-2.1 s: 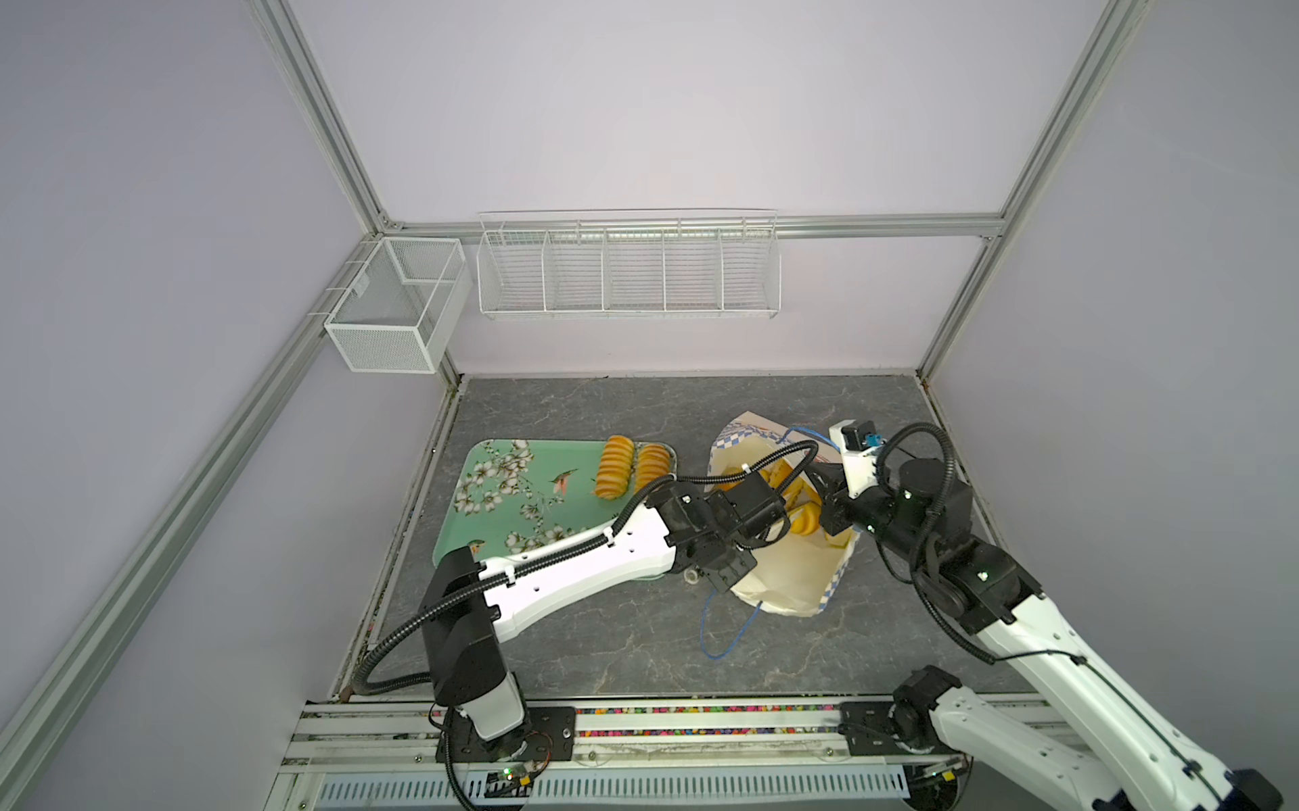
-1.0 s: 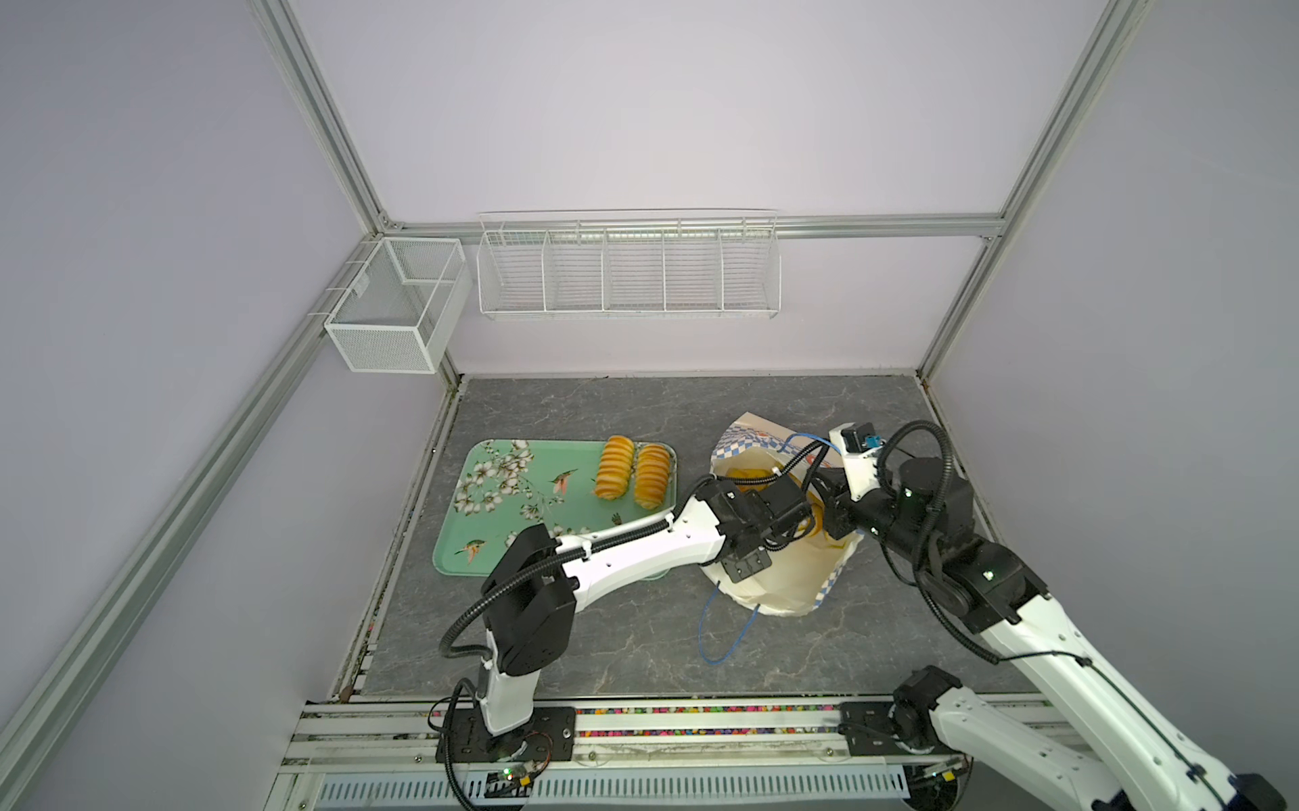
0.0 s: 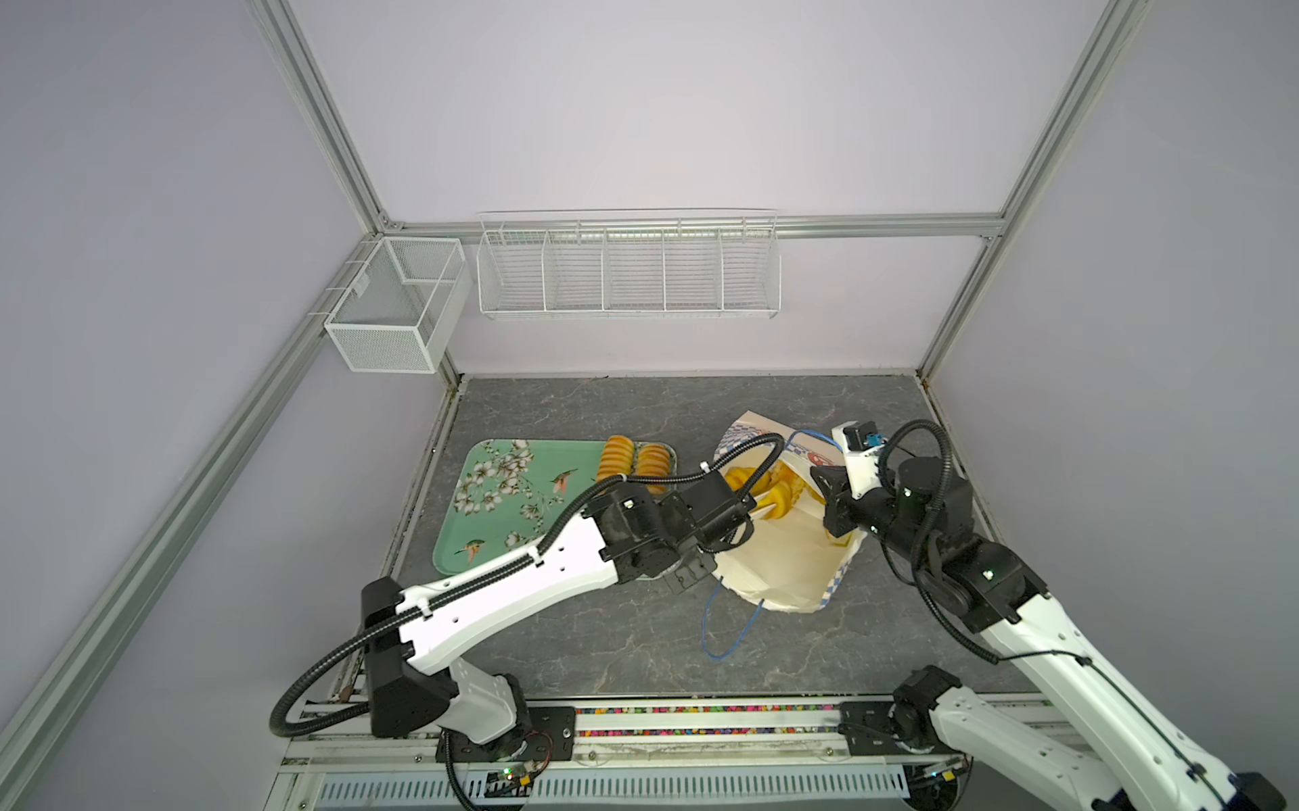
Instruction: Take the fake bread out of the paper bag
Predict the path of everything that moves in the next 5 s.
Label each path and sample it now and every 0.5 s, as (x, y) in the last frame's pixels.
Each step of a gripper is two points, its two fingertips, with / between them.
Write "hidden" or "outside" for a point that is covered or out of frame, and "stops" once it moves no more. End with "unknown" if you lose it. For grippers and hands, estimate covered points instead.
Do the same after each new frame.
round striped bun: (775, 491) (719, 472) (688, 476) (673, 496) (659, 515) (647, 524) (642, 526) (641, 527) (641, 527) hidden hidden
flat oblong orange bread: (787, 483) (789, 480) (794, 480) (803, 482) (811, 484) (814, 486) (815, 489) (816, 491) (816, 492) (811, 494) (804, 493)
left gripper: (765, 481)/(775, 505) (704, 467)/(716, 487) (673, 474)/(684, 491) (662, 495)/(672, 510) (650, 515)/(659, 528) (630, 522)/(641, 533) (617, 520)/(626, 535) (650, 479)/(656, 498) (743, 471)/(753, 488) (794, 491)/(810, 509) (814, 490)/(827, 515)

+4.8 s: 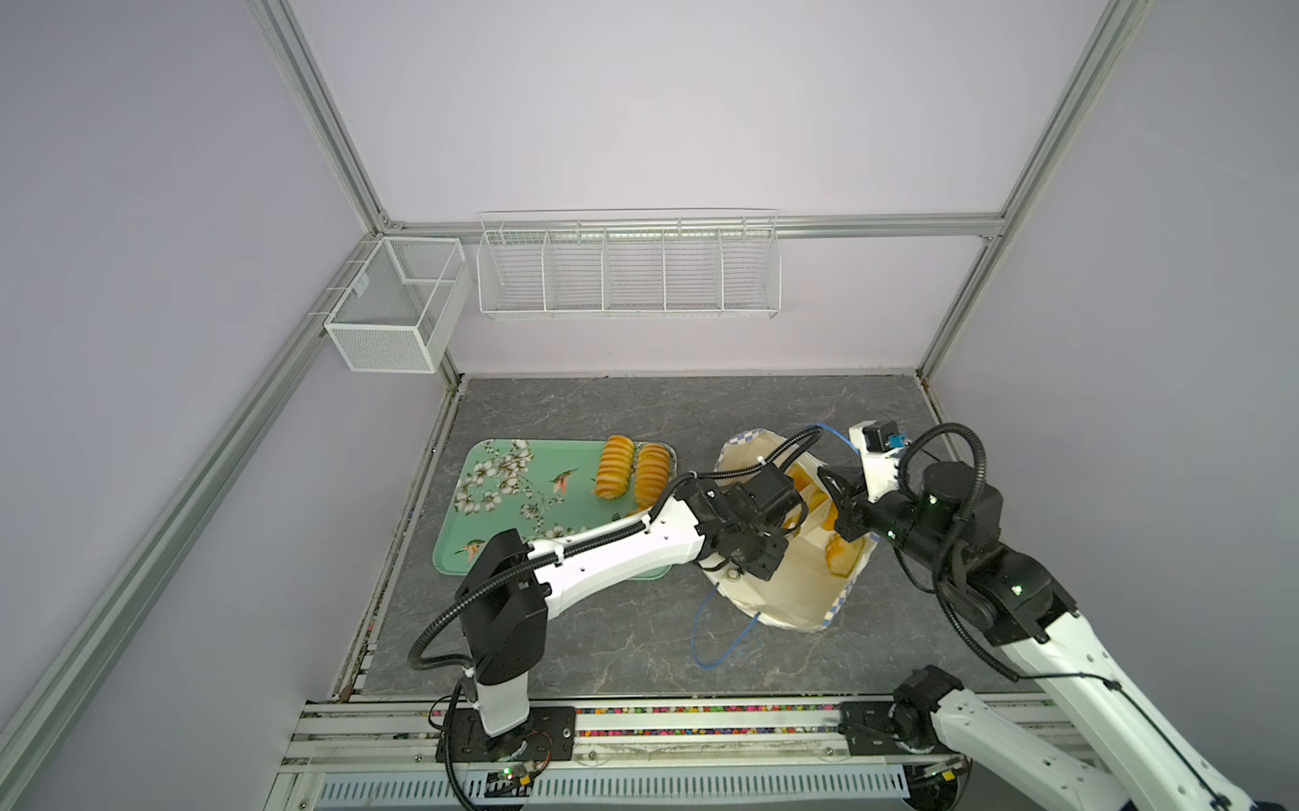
round striped bun: (836, 517) (835, 515) (833, 514) (808, 507) (764, 472) (651, 434) hidden hidden hidden (589, 507) hidden
left gripper: (814, 489)/(828, 515) (815, 492)/(826, 515) (816, 495)/(825, 515) (789, 488)/(797, 504) (742, 456)/(750, 471) (630, 425)/(639, 440) (576, 455)/(591, 468) (584, 489)/(604, 501) (585, 498)/(607, 511) (585, 503)/(608, 517) (588, 505)/(615, 519)

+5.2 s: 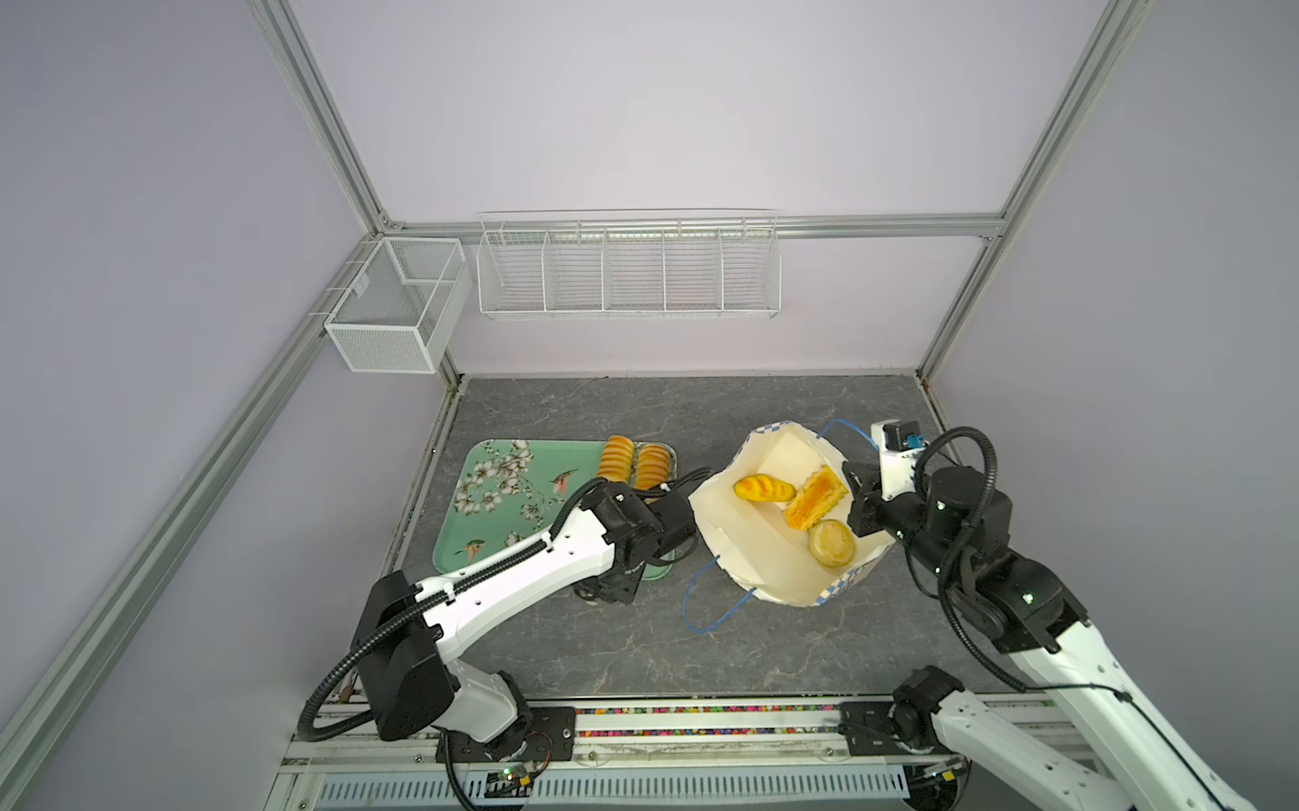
left gripper: (591, 505)/(619, 519) (617, 489)/(639, 501) (692, 440)/(698, 450) (759, 495)/(775, 513) (760, 498)/(776, 520) (754, 492)/(773, 516) (753, 496)/(770, 517) (754, 496)/(767, 516) (757, 495)/(767, 513) (754, 488)/(766, 503) (755, 467)/(767, 480)
right gripper: (842, 462)/(848, 470) (842, 464)/(848, 472) (824, 468)/(830, 476) (816, 472)/(822, 481) (813, 474)/(819, 483) (815, 474)/(821, 483) (816, 474)/(822, 483) (816, 473)/(822, 482) (816, 471)/(822, 479) stops

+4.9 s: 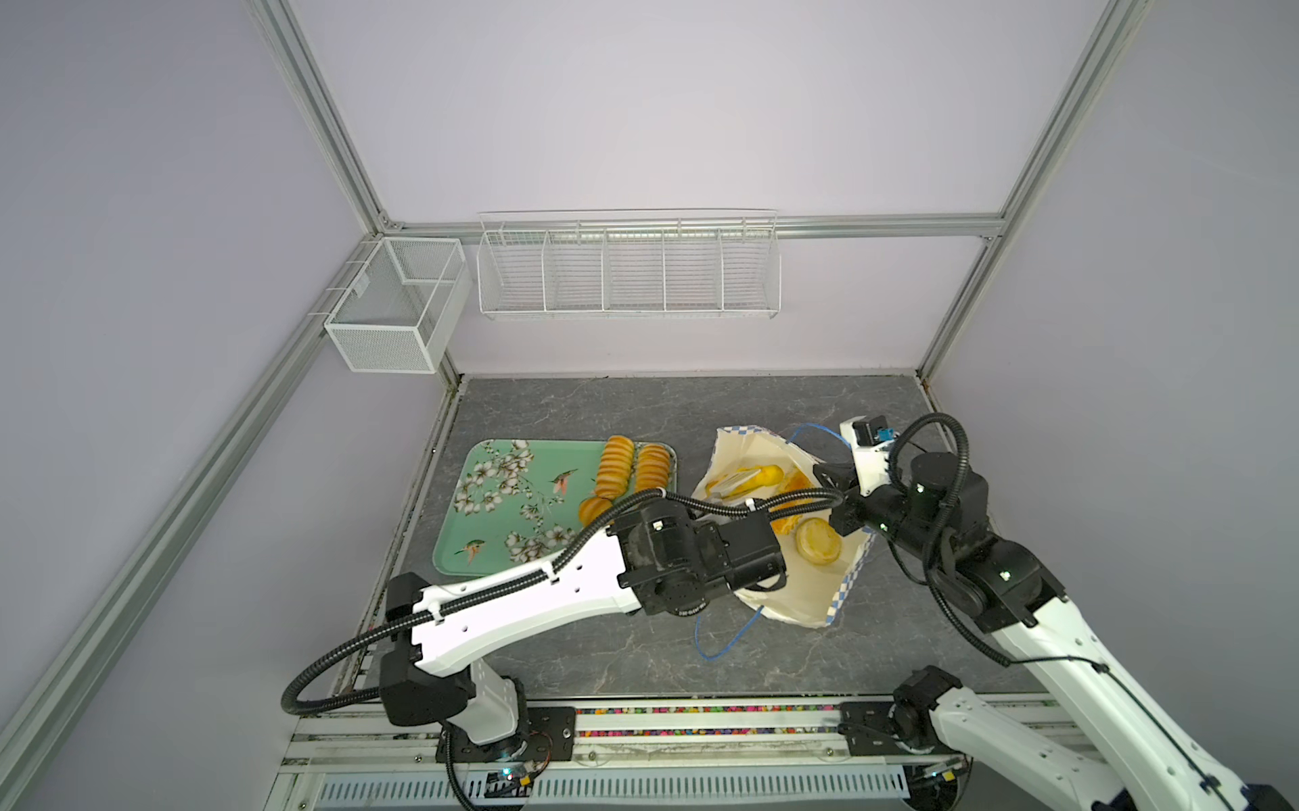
paper bag: (786, 525) (786, 519) (787, 509) (795, 490) (788, 479) stops
small croissant-shaped roll: (753, 481) (747, 472) (649, 436) hidden hidden hidden hidden hidden (578, 476) (578, 476) hidden
left gripper: (757, 468)/(769, 481) (747, 460)/(759, 476) (645, 428)/(658, 442) (575, 449)/(591, 455) (570, 465)/(590, 469) (570, 468)/(591, 472) (568, 468)/(593, 472) (567, 460)/(595, 464) (585, 424)/(606, 430) (663, 395)/(675, 405) (781, 426)/(792, 436)
right gripper: (814, 464)/(820, 472) (816, 456)/(822, 464) (814, 442)/(820, 450) (804, 429)/(810, 437) (809, 416)/(815, 425) (815, 412)/(822, 420) (816, 412)/(822, 420) (816, 412)/(822, 420) (816, 412)/(822, 420) (815, 413)/(821, 421) (814, 424)/(820, 432)

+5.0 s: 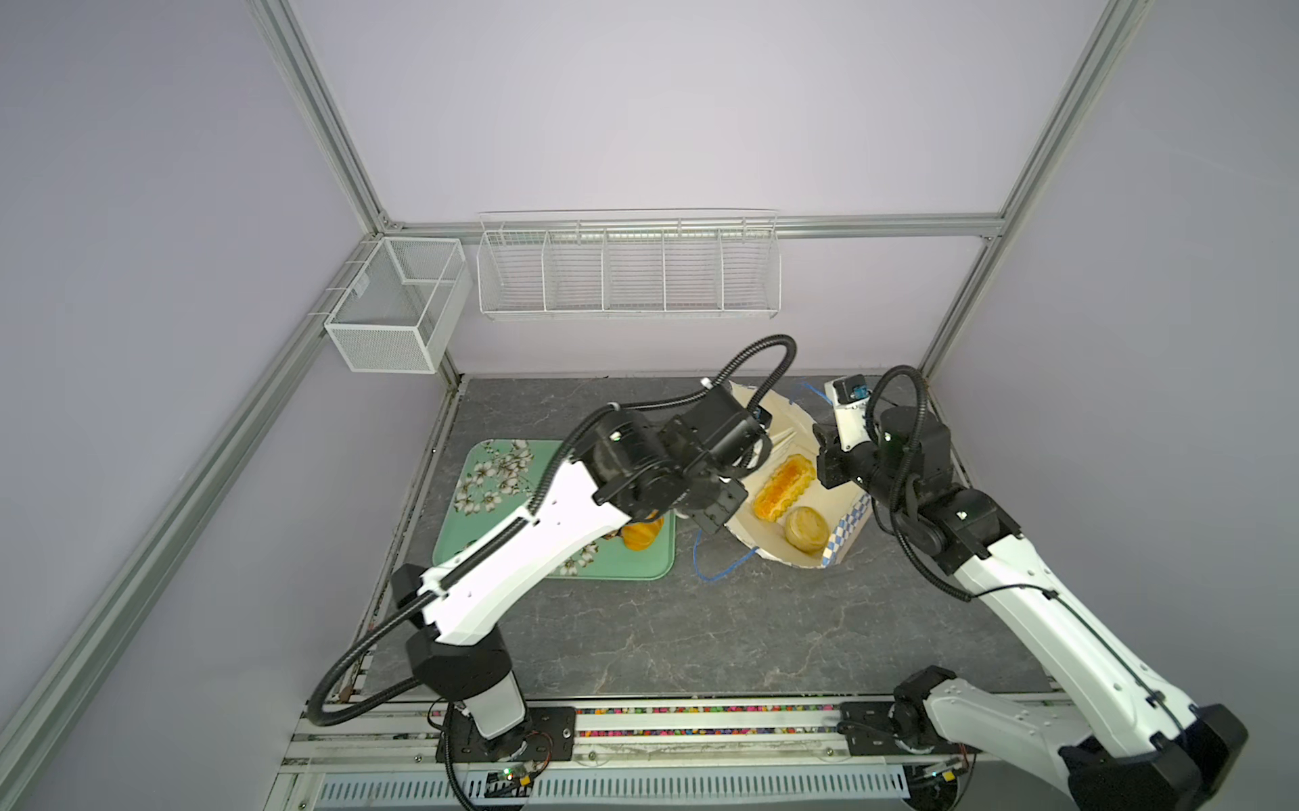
paper bag: (794, 478) (787, 495) (781, 509) stops
left gripper: (781, 426)/(792, 436) (777, 464)/(798, 478) (759, 476)/(775, 495) (768, 478)/(787, 495) (772, 477)/(792, 492) (773, 477)/(791, 491) (773, 478)/(784, 492) (769, 474)/(777, 487) (767, 476)/(777, 494) (772, 481)/(779, 498) (790, 495)/(796, 511)
right gripper: (814, 424)/(820, 432) (810, 444)/(816, 452) (804, 464)/(810, 472) (800, 464)/(806, 472) (798, 462)/(805, 470) (796, 460)/(802, 468) (793, 459)/(799, 467) (790, 449)/(796, 457) stops

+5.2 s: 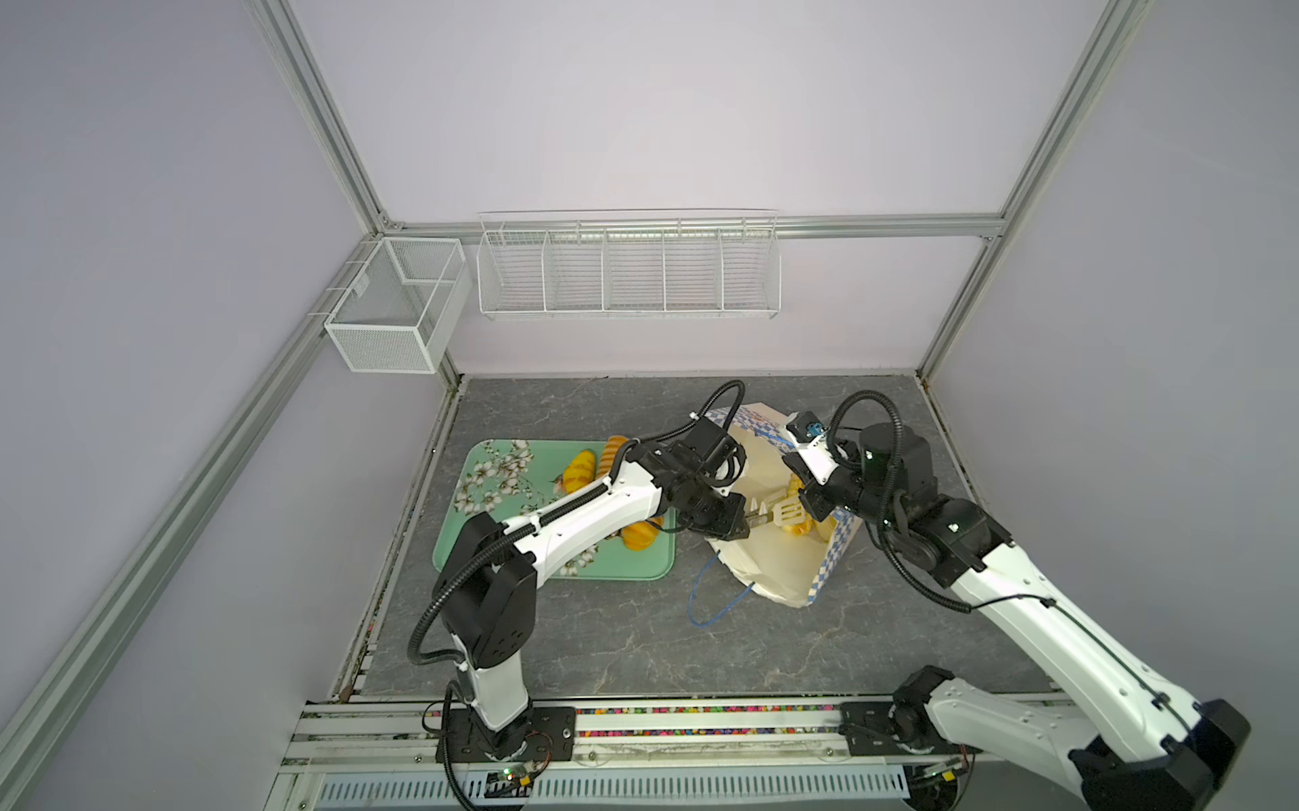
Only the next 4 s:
flat oblong orange bread: (798, 505) (792, 491) (751, 485) (663, 457) (548, 430) hidden hidden hidden hidden
left gripper: (798, 501)/(804, 517) (786, 485)/(794, 501) (737, 485)/(747, 501) (647, 454)/(659, 472) (534, 427)/(553, 438) (537, 457)/(557, 463) (543, 469)/(564, 473) stops

